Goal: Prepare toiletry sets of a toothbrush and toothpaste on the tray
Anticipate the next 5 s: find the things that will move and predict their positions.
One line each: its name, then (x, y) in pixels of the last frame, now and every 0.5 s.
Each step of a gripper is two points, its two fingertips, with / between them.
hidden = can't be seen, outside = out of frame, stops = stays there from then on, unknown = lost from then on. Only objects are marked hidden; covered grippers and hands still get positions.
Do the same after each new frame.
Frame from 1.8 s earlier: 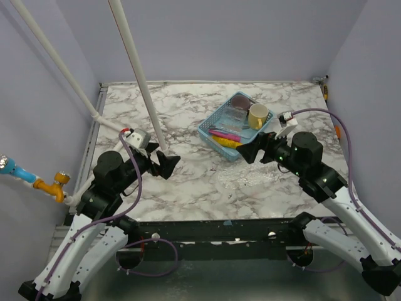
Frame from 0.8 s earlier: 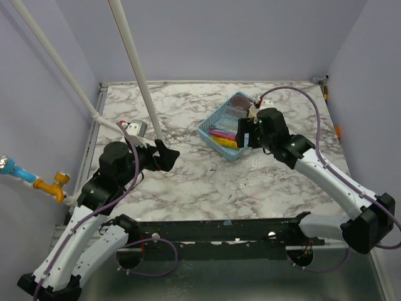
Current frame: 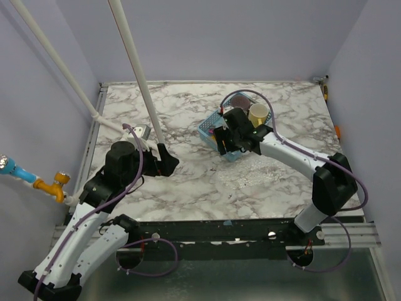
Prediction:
yellow mug: (258, 116) (258, 116) (258, 116) (258, 119) (257, 124) (256, 129) stops
mauve mug with black handle: (240, 105) (240, 105) (241, 105) (243, 107) (246, 110) (249, 112) stops
yellow toothpaste tube: (226, 142) (226, 142) (226, 142) (222, 140) (216, 137) (212, 134) stops
pink toothpaste tube: (225, 135) hidden hidden hidden hidden (217, 130) stops
robot's left gripper: (158, 158)/(178, 161) (155, 163)/(175, 167) (151, 164)/(172, 168) (147, 163)/(169, 166) stops
robot's right gripper: (220, 149)/(233, 144) (216, 145)/(224, 141) (215, 146)/(218, 144) (210, 142)/(210, 142) (203, 135)/(203, 135) (196, 131)/(199, 131) (199, 129)/(210, 129) (226, 143)/(238, 143) (238, 164)/(250, 164) (238, 170)/(250, 171) (238, 173)/(249, 174)

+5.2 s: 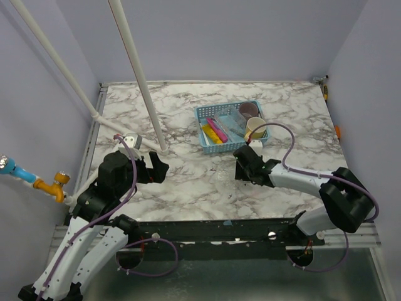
clear textured oval tray: (250, 172) (242, 179) (228, 193) stops
yellow mug: (255, 129) (255, 129) (255, 129) (255, 129) (255, 129) (255, 129) (255, 129) (255, 129) (255, 129) (254, 130) (247, 135)
yellow toothpaste tube: (212, 134) (212, 134) (212, 134) (212, 134) (212, 134) (212, 134) (212, 134) (212, 134) (212, 134) (210, 133) (206, 128)
robot's right gripper: (237, 174)/(248, 175) (226, 180)/(237, 181) (213, 192)/(224, 193) (212, 196)/(223, 197) (217, 167)/(230, 167) (248, 128)/(261, 130) (264, 115)/(275, 119) (264, 115)/(273, 119) (260, 117)/(268, 120) (261, 119)/(262, 120) (258, 126)/(259, 127)

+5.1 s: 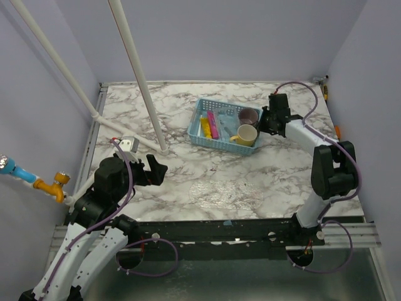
light blue plastic basket: (226, 127) (224, 135) stops
yellow mug: (246, 135) (246, 144) (246, 146) (247, 144) (247, 144) (247, 144) (247, 144) (247, 144) (247, 144) (237, 147) (220, 155)
mauve mug with black handle: (248, 119) (247, 126) stops
yellow toothpaste tube: (206, 127) (205, 137) (204, 142) (204, 142) (204, 142) (204, 142) (204, 142) (204, 142) (204, 142) hidden hidden
pink toothpaste tube: (212, 125) (211, 134) (210, 138) (210, 139) (210, 139) (210, 139) (210, 139) (210, 139) (210, 139) hidden hidden
robot's right gripper: (257, 129)/(258, 129) (258, 139)/(259, 139) (259, 136)/(260, 136) (257, 130)/(262, 130) (254, 116)/(262, 116) (241, 130)/(250, 131) (236, 141)/(244, 141) (237, 145)/(239, 145) (240, 144)/(240, 144) (237, 133)/(237, 133) (214, 150)/(214, 150)

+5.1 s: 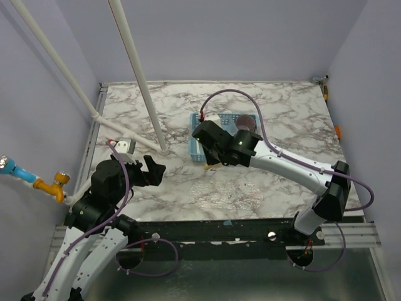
yellow mug: (217, 157) (208, 169) (203, 178) (198, 186) stops
robot's right gripper: (209, 156)/(209, 156) (199, 175)/(199, 175) (193, 184)/(193, 184) (191, 188)/(191, 188) (188, 191)/(191, 190) (184, 186)/(191, 183) (196, 164)/(205, 161) (227, 129)/(236, 129) (236, 120)/(245, 120) (235, 114)/(242, 116) (237, 116)/(244, 118)

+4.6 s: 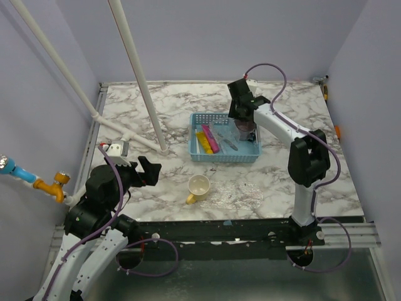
mauve mug with black handle: (246, 129) (246, 129) (246, 129) (246, 128) (248, 126) (251, 119) (253, 127) (256, 148) (256, 171) (254, 186) (253, 191)
robot's right gripper: (234, 115)/(242, 116) (236, 117)/(243, 119) (235, 119)/(240, 121) (236, 121)/(236, 121) (238, 121)/(238, 121) (244, 106)/(244, 106) (247, 117)/(247, 117) (250, 140)/(250, 140) (249, 166)/(249, 166) (245, 180)/(245, 180) (244, 185)/(244, 185)

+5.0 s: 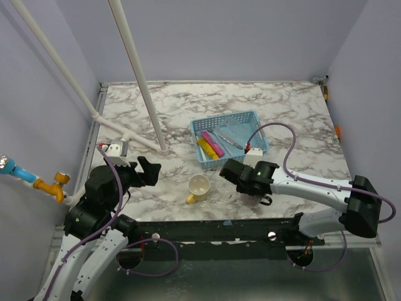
robot's right gripper: (244, 185)/(244, 185) (246, 186)/(246, 186) (244, 186)/(247, 186) (236, 177)/(244, 178) (227, 150)/(238, 151) (225, 127)/(236, 129) (225, 121)/(235, 124) (224, 124)/(233, 127) (225, 126)/(233, 130) stops

